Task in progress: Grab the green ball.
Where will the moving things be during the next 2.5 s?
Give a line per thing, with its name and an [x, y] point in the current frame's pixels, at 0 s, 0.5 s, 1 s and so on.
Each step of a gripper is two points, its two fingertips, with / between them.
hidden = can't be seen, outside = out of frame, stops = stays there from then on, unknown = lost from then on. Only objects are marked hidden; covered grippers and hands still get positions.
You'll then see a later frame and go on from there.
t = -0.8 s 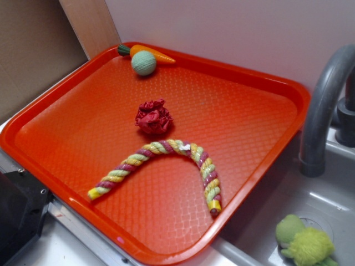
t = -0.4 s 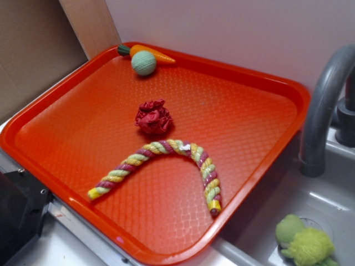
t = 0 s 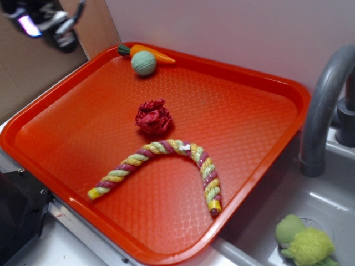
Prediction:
green knitted ball: [144, 63] [144, 63] [146, 64] [150, 65] [153, 66] [154, 66]
robot's right gripper: [46, 33]/[73, 43] [101, 47]/[128, 55] [110, 55]/[137, 63] [130, 63]/[158, 66] [143, 74]/[170, 80] [149, 71]/[168, 75]

